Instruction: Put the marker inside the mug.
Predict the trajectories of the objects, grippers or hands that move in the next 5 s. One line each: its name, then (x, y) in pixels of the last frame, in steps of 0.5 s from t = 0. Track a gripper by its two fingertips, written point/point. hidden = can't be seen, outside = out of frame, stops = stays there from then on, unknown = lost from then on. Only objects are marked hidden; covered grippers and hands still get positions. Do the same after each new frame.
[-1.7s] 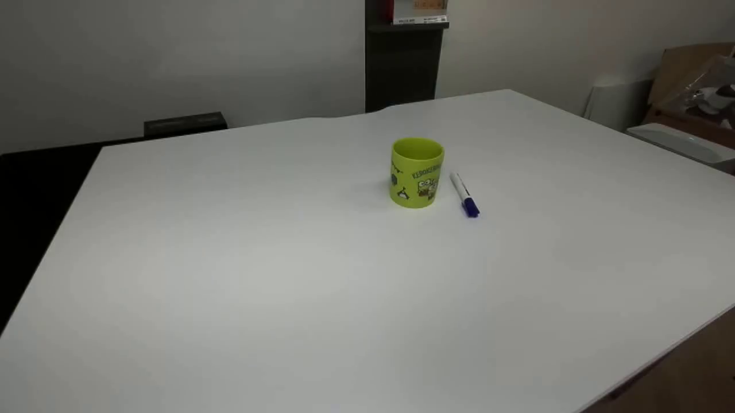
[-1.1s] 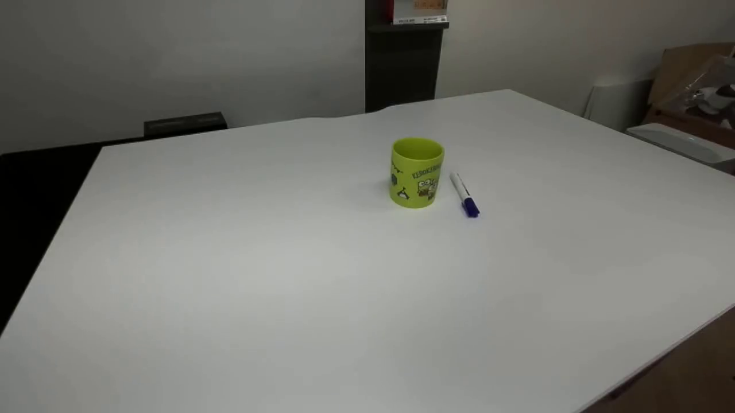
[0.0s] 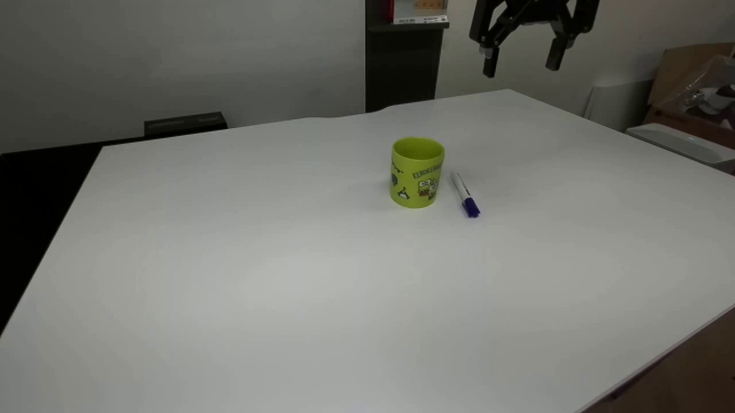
gripper: (550, 67)/(492, 74) (547, 74)/(490, 80) (518, 117)/(466, 119) (511, 160)/(460, 157) (514, 176)/(463, 173) (518, 187)/(467, 183) (521, 198)/(470, 195) (519, 200)/(468, 197) (512, 199)/(462, 197) (497, 203)/(459, 202) (479, 200)/(467, 200)

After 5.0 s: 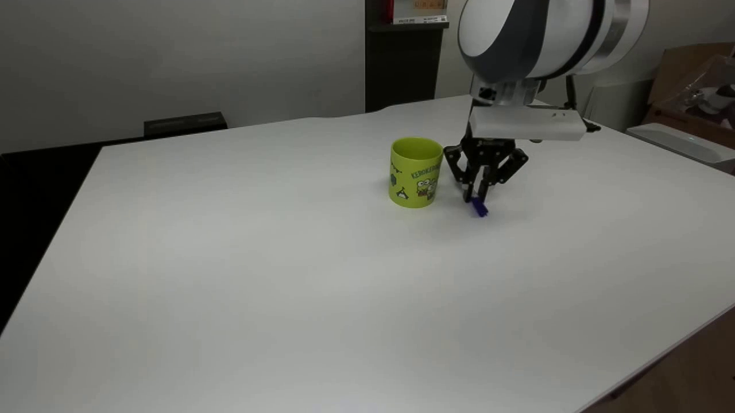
white marker with blue cap: (471, 196) (473, 184) (492, 121) (495, 72) (454, 98) (425, 114) (422, 105) (440, 107) (449, 120) (448, 131) (444, 135)
gripper: (479, 200)/(467, 200) (480, 189)/(471, 189) (502, 124)/(491, 125) (505, 74)/(493, 75) (463, 102)/(453, 103) (430, 122)/(421, 123) (428, 110)/(416, 109) (449, 108)/(438, 108) (457, 126)/(446, 126) (456, 137)/(444, 137) (452, 141)/(441, 142)

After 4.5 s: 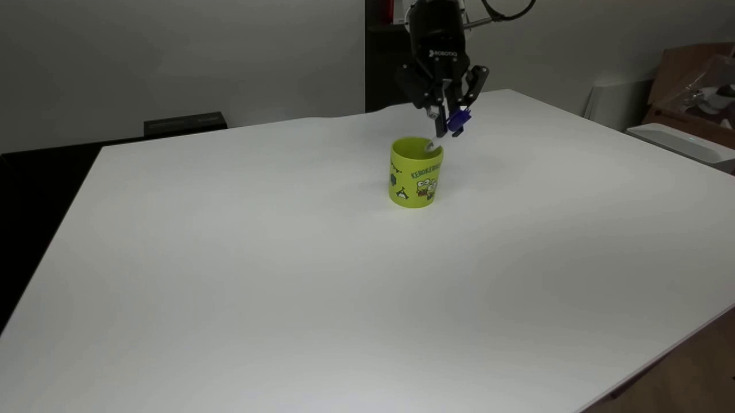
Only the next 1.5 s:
white marker with blue cap: (448, 131) (445, 135) (439, 135) (432, 133)
gripper: (456, 137)/(445, 137) (452, 141)/(441, 141) (450, 142)/(439, 142) (461, 135)/(423, 135)

